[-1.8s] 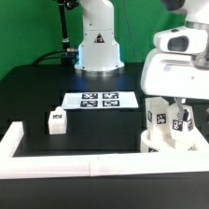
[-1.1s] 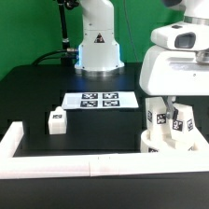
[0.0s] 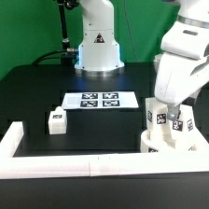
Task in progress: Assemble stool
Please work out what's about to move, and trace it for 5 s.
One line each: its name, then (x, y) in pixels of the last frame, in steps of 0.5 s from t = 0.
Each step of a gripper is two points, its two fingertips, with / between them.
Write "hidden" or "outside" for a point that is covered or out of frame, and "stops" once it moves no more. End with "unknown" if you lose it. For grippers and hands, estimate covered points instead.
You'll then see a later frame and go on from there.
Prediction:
white round stool seat: (168, 145) (168, 145) (167, 145) (164, 144) (165, 144) (163, 143) (167, 143) stops
white stool leg: (158, 118) (158, 118) (158, 118) (158, 118) (165, 119) (164, 118) (171, 119) (172, 118) (171, 117) (170, 116) (167, 117)
white stool leg: (181, 124) (181, 124) (181, 125) (181, 126) (180, 129) (179, 129) (187, 132) (189, 132) (189, 131) (189, 130) (188, 130)
gripper: (174, 118)/(188, 107) (172, 126)/(186, 114) (173, 123)/(184, 117) (171, 121)/(186, 119) (173, 122)/(191, 124) (174, 121)/(191, 126) (189, 123)/(196, 131) (198, 125)/(197, 131) (199, 126)/(194, 132) (200, 127)/(189, 130) (201, 127)/(187, 130)

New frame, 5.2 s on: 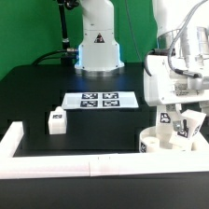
gripper: (204, 127)/(185, 130) (204, 103)/(185, 102) (183, 104)/(166, 99) (154, 87)/(147, 75) (134, 79)/(142, 62) (123, 79)/(147, 66) (103, 79)/(134, 72) (88, 87)/(124, 86) (58, 94)/(94, 96) (57, 104)/(91, 103) (52, 103)/(86, 101)

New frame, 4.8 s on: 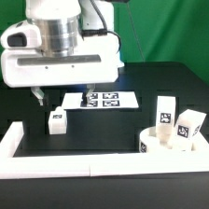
white stool leg: (58, 121) (58, 121) (58, 121) (58, 121) (58, 121) (57, 121) (58, 117) (65, 97) (64, 89) (106, 74) (111, 73)
gripper: (49, 104)/(83, 102) (50, 107)/(83, 105) (43, 107)/(75, 106) (38, 117)/(68, 117) (43, 124)/(72, 124) (46, 124)/(67, 124) (49, 124)/(63, 124) (54, 107)/(71, 107) (56, 94)/(73, 95) (93, 73)/(112, 74) (101, 64)/(121, 64)

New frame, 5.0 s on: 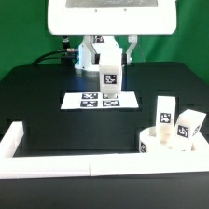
white stool leg: (111, 73) (136, 101) (137, 110) (148, 114) (150, 112) (152, 119) (152, 122) stops
gripper: (101, 64)/(121, 64) (124, 89)/(145, 89) (131, 100)/(150, 100) (139, 104)/(158, 105) (141, 101)/(160, 101) (144, 107)/(163, 108) (145, 111)/(163, 112) (144, 111)/(163, 112) (142, 112)/(161, 114) (133, 112)/(169, 115) (133, 112)/(169, 115)

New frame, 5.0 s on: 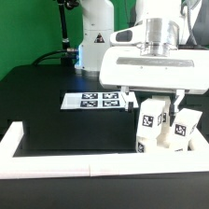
white stool leg: (161, 117) (161, 117) (161, 117) (161, 117) (161, 117) (161, 117) (161, 117) (162, 117) (162, 117) (157, 117) (150, 119)
white stool leg: (184, 128) (184, 128) (184, 128) (184, 128) (184, 128) (184, 128) (184, 128) (185, 128) (188, 128) (189, 127) (188, 123)
white stool leg: (151, 121) (151, 121) (151, 121) (151, 121) (151, 121) (151, 121) (150, 121) (151, 122) (155, 124) (159, 125) (167, 128)
gripper: (133, 112)/(169, 115) (121, 100)/(157, 101) (123, 98)/(159, 96) (123, 105)/(158, 105) (133, 104)/(167, 106) (131, 109)/(165, 112) (135, 113)/(164, 116) (141, 113)/(157, 116) (146, 114)/(155, 119) (153, 116)/(154, 121) (160, 117)/(153, 122)

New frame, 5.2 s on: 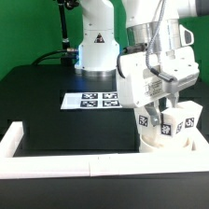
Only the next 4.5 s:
white stool leg: (187, 120) (183, 119) (179, 118) stops
white stool leg: (171, 129) (175, 130) (179, 131) (179, 131) (179, 131) (179, 131) (179, 131) (179, 131) (177, 131) (175, 131)
gripper: (169, 118)/(159, 123) (180, 118)/(165, 124) (184, 108)/(178, 115) (178, 103)/(191, 107) (174, 102)/(207, 105) (168, 106)/(207, 106) (166, 115)/(200, 112) (165, 124)/(198, 120) (162, 127)/(190, 124) (166, 125)/(185, 126)

